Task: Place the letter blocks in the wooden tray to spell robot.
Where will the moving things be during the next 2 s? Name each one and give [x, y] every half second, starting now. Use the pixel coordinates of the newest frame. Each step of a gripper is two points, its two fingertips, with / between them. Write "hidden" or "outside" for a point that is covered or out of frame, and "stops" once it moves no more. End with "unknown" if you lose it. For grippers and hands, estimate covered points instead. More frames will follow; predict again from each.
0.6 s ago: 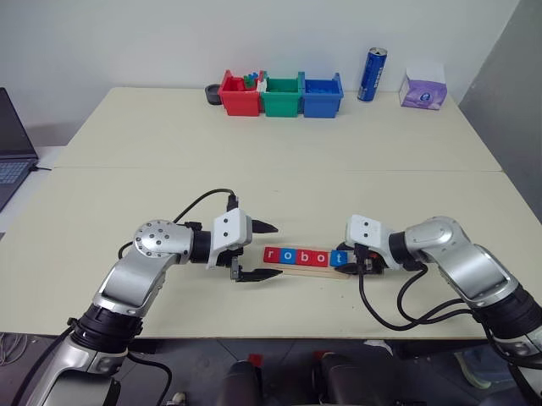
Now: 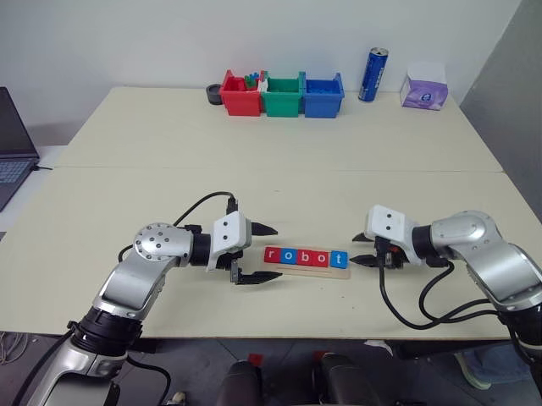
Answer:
left gripper: [278, 233]/[283, 274] [278, 233]/[282, 274] [278, 232]/[282, 274] [276, 232]/[281, 273] [224, 197]/[247, 222]
right gripper: [351, 240]/[349, 259] [349, 251]/[348, 260] [346, 258]/[346, 260] [337, 257]/[337, 259] [352, 219]/[351, 222]

